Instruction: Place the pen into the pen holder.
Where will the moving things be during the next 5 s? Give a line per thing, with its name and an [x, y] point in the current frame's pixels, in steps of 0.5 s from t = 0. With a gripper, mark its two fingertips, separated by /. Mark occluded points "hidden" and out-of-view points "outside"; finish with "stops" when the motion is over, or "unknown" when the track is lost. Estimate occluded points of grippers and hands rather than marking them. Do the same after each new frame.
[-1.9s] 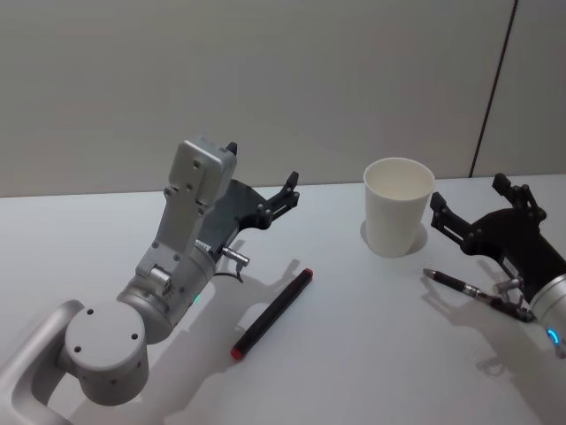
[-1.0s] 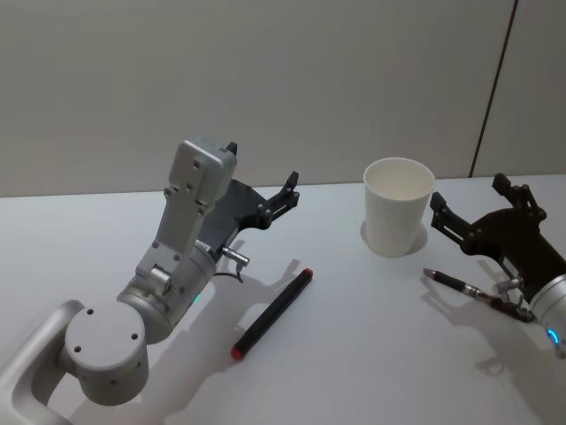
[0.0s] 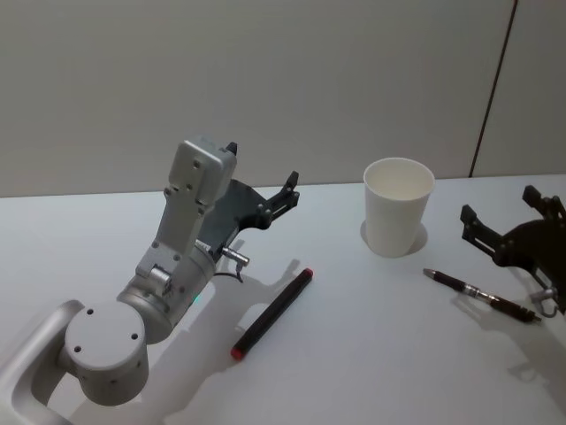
black and silver ballpoint pen: [482, 296] [482, 296] [482, 296] [482, 296] [482, 296] [482, 296] [482, 296] [482, 296] [482, 296] [471, 299] [464, 296]
robot's right gripper: [465, 210]/[524, 191] [471, 234]/[529, 214] [471, 259]/[527, 240] [467, 279]/[522, 259] [458, 284]/[512, 263] [445, 289]/[497, 267] [442, 288]/[486, 269] [444, 287]/[480, 271] [443, 286]/[472, 273] [447, 279]/[453, 275] [444, 275]/[450, 272]

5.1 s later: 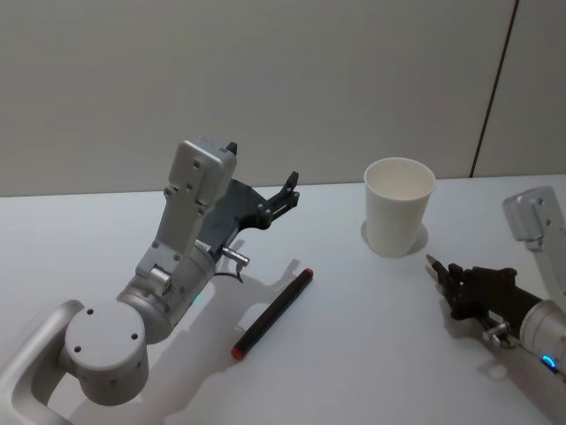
black and silver ballpoint pen: [463, 295] [457, 264] [460, 210] [457, 152] [448, 108] [417, 116] [390, 127] [376, 155] [381, 189] stops
robot's right gripper: [443, 274]/[449, 270] [437, 242]/[443, 239] [447, 174]/[454, 171] [461, 96]/[468, 93] [434, 75]/[442, 72] [400, 85]/[406, 82] [380, 97]/[387, 94] [365, 104]/[382, 96] [351, 111]/[390, 90] [362, 108]/[413, 83] [393, 114]/[447, 92]

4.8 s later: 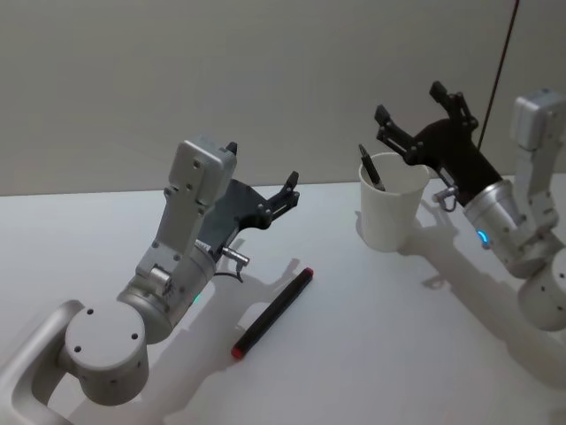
robot's left gripper: [234, 149]/[291, 178] [234, 149]/[291, 178] [234, 149]/[291, 178] [234, 149]/[291, 178] [234, 149]/[291, 178] [234, 149]/[291, 178] [240, 160]/[296, 191] [237, 191]/[292, 224] [241, 237]/[294, 271] [250, 282]/[301, 318] [246, 309]/[297, 345]
robot's right gripper: [381, 109]/[434, 86] [409, 128]/[465, 109] [417, 138]/[473, 119] [429, 168]/[486, 150] [435, 194]/[495, 176] stops

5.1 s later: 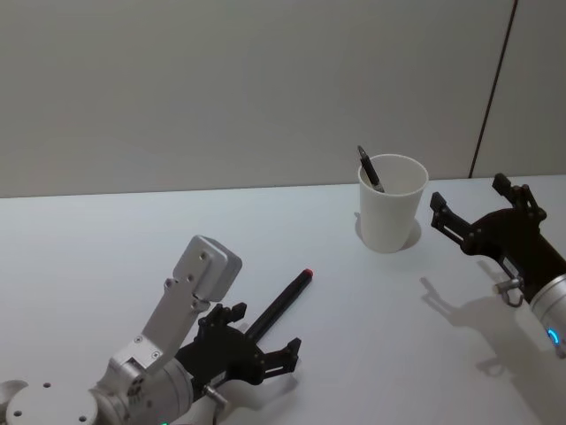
black marker with red ends: [272, 314] [272, 314] [272, 314] [272, 314] [272, 314] [272, 313] [272, 307] [275, 253] [300, 217] [329, 186] [356, 189]
robot's left gripper: [244, 312]/[294, 348] [236, 319]/[287, 351] [233, 319]/[284, 351] [233, 319]/[283, 350] [243, 324]/[273, 343] [251, 332]/[261, 338] [252, 325]/[262, 330] [252, 280]/[262, 285] [270, 229]/[280, 234] [301, 213]/[311, 220] [326, 214]/[335, 223]

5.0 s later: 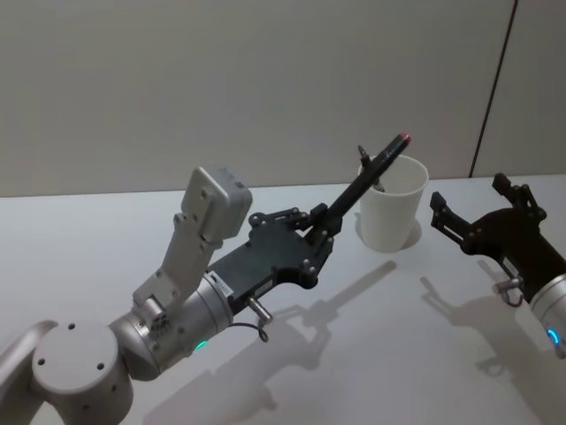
black marker with red ends: [356, 189] [372, 191] [385, 194] [397, 198] [407, 200] stops
robot's left gripper: [326, 214]/[335, 223] [339, 214]/[349, 223] [359, 217]/[368, 226] [368, 219]/[377, 229] stops
robot's right gripper: [435, 196]/[495, 177] [435, 196]/[495, 177] [435, 196]/[495, 178] [435, 198]/[494, 179] [443, 214]/[499, 192] [458, 228]/[509, 208] [458, 219]/[499, 209] [444, 195]/[476, 200] [425, 181]/[452, 194] [422, 170]/[448, 189] [416, 162]/[442, 187]

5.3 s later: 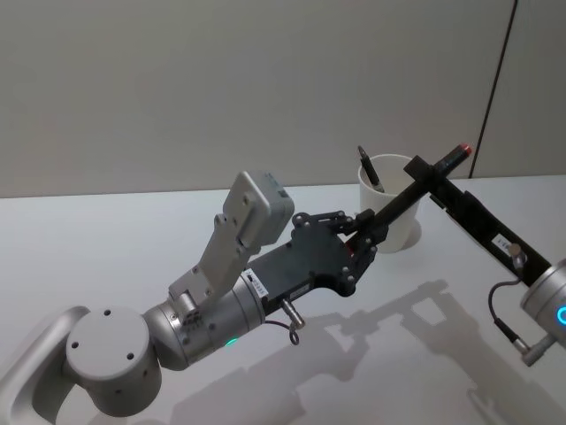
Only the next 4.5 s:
robot's left gripper: [372, 220]/[381, 230] [372, 220]/[381, 230] [372, 220]/[381, 230] [372, 220]/[381, 230] [372, 220]/[381, 230] [372, 220]/[381, 230] [372, 220]/[381, 230] [372, 220]/[381, 230] [370, 217]/[385, 232] [361, 204]/[397, 243]
robot's right gripper: [413, 161]/[439, 188] [408, 160]/[435, 185] [405, 156]/[433, 179] [400, 157]/[427, 180] [397, 156]/[423, 179] [396, 155]/[423, 178] [399, 158]/[417, 173] [407, 165]/[413, 170] stops

